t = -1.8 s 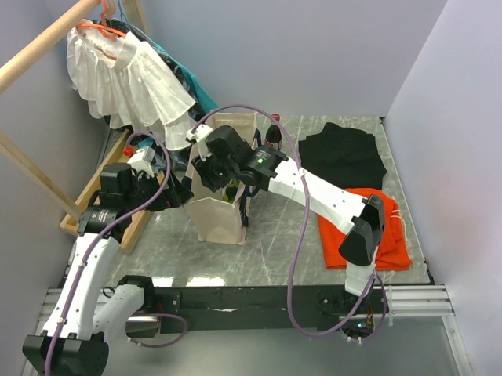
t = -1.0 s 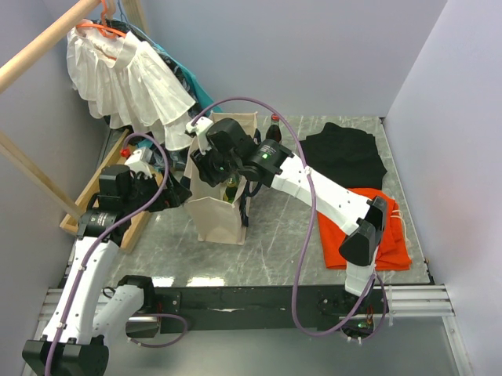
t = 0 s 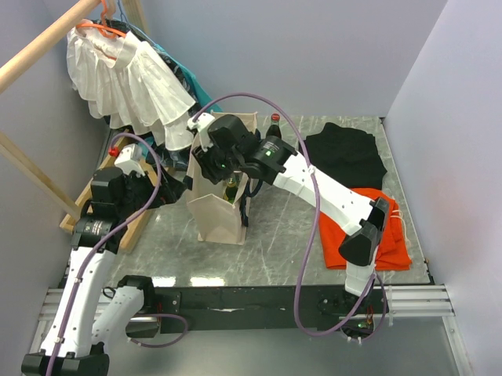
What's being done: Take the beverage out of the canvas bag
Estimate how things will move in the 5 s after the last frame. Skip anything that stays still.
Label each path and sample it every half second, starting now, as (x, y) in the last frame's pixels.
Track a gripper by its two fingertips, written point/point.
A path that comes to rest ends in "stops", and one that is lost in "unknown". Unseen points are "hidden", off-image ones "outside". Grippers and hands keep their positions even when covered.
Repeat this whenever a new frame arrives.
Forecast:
clear plastic water bottle: (213, 187) (214, 183) (214, 183) (219, 184) (224, 182) (228, 176) (231, 170) (235, 158) (247, 150) (263, 146) (288, 143)
robot's right gripper: (204, 174)/(211, 167) (206, 167)/(214, 160) (208, 168)/(216, 161) (213, 173)/(222, 166) (217, 169)/(226, 162) (219, 160)/(228, 152) (221, 157)/(230, 149) (226, 141)/(236, 133) (232, 130)/(243, 122) (253, 116)/(265, 109) (276, 117)/(288, 112)

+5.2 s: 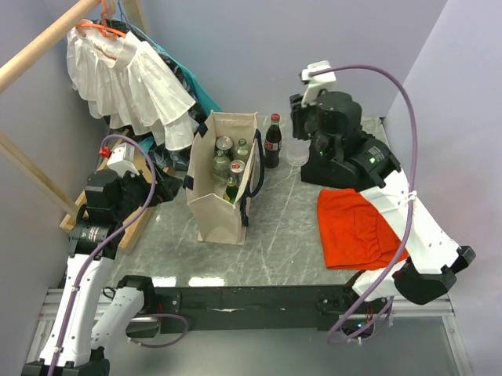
clear plastic water bottle: (298, 142) (308, 137) (306, 135) (299, 135) (293, 140) stops
robot's right gripper: (293, 113)/(305, 109) (306, 112)/(318, 110) (307, 109)/(317, 108) (298, 114)/(308, 113) (294, 117)/(302, 116) (291, 118)/(300, 118) (290, 120)/(298, 119) (288, 120)/(296, 120) (287, 122)/(296, 121) (285, 122)/(296, 120) (284, 113)/(299, 111)

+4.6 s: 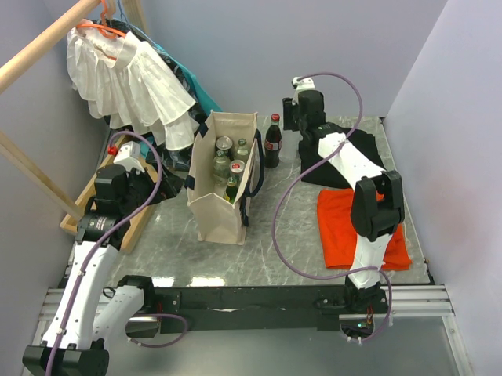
robot's left gripper: (160, 186)/(183, 180) (160, 186)/(183, 180) (161, 186)/(184, 180) (163, 187)/(185, 181) (163, 186)/(185, 180) (166, 185)/(186, 183) (169, 207)/(187, 199) (165, 198)/(182, 186) (182, 199)/(200, 190) (177, 201)/(198, 193) (174, 205)/(196, 197)
robot's right gripper: (284, 119)/(297, 117) (285, 112)/(300, 109) (261, 109)/(281, 103) (234, 136)/(250, 125) (220, 175)/(233, 163) (216, 179)/(228, 167) (214, 180)/(226, 169) (215, 180)/(227, 168) (215, 179)/(227, 168) (216, 178)/(228, 167) (216, 190)/(227, 180)

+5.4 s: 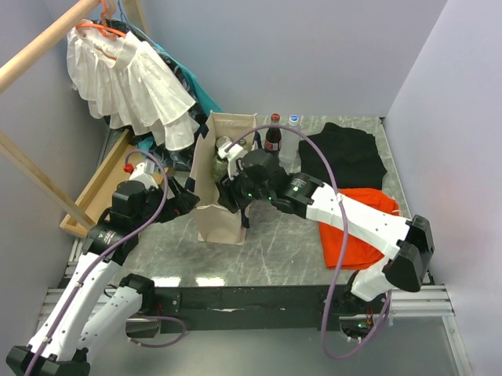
robot's left gripper: (176, 206)/(198, 198) (181, 204)/(202, 198) (188, 209)/(208, 204) (181, 216)/(203, 212) stops
robot's right gripper: (219, 202)/(229, 191) (221, 195)/(235, 183) (211, 159)/(226, 150) (217, 175)/(231, 166) (219, 180)/(233, 172) (220, 182)/(235, 174) (223, 184)/(237, 176) (220, 185)/(234, 177) (223, 187)/(235, 180) stops

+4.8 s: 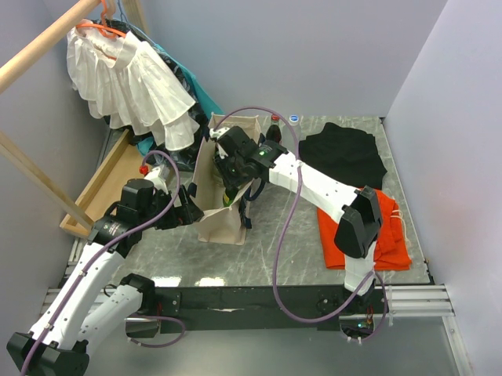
robot's right gripper: (226, 185)/(233, 181) (224, 183)/(231, 179) (222, 180)/(230, 176) (220, 177)/(227, 172) (217, 179)/(224, 175) (215, 181)/(222, 177) (211, 181)/(222, 175) (212, 183)/(223, 176) (213, 186)/(224, 179) (212, 188)/(222, 182) (214, 187)/(221, 182)

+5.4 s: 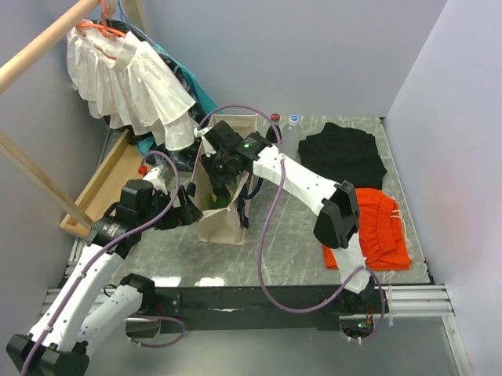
green glass bottle: (220, 193) (216, 190) (216, 190) (217, 189) (217, 187) (215, 185) (214, 183) (215, 176) (218, 171) (221, 168) (224, 164)
robot's left gripper: (178, 218)/(201, 214) (176, 218)/(200, 213) (173, 216)/(197, 211) (169, 207)/(192, 204) stops
robot's right gripper: (213, 186)/(220, 181) (211, 180)/(217, 176) (211, 180)/(217, 176) (212, 179)/(218, 174) (213, 178)/(219, 173) (210, 174)/(217, 169) (210, 174)/(217, 168) (211, 165)/(218, 160) (213, 162)/(220, 156) (217, 158)/(224, 151) (219, 152)/(226, 145)

